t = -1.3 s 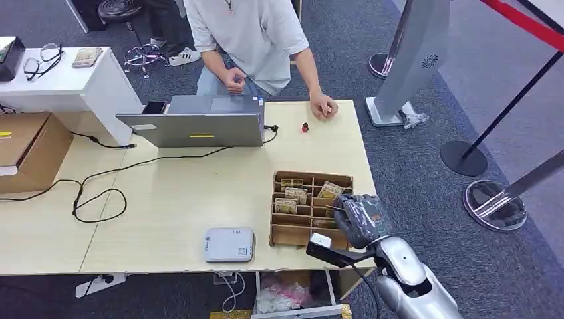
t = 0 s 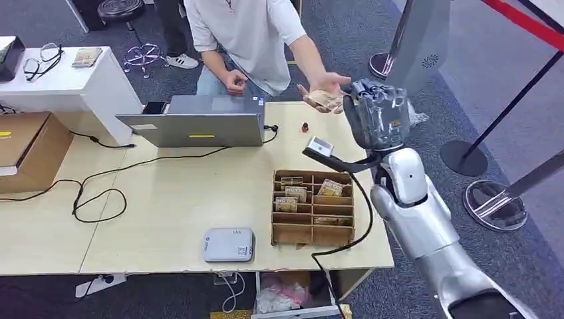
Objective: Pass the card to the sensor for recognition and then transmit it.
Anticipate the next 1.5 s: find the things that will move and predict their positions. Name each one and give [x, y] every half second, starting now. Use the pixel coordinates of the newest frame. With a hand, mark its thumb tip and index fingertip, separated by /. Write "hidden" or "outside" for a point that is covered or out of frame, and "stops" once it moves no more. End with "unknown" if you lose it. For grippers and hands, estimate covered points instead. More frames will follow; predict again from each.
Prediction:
small tan card: [324, 99] hidden [301, 76] [315, 49]
five-fingered robot hand: [346, 99]/[344, 92] [305, 109]/[306, 83] [285, 120]/[298, 70] [284, 123]/[311, 68]
human hand on the left: [242, 87]/[244, 81] [243, 87]/[245, 82] [238, 90]/[242, 85] [233, 95]/[238, 91]
human hand on the right: [350, 80]/[339, 109] [324, 87]/[314, 107] [315, 72]/[303, 86] [320, 47]/[308, 58]

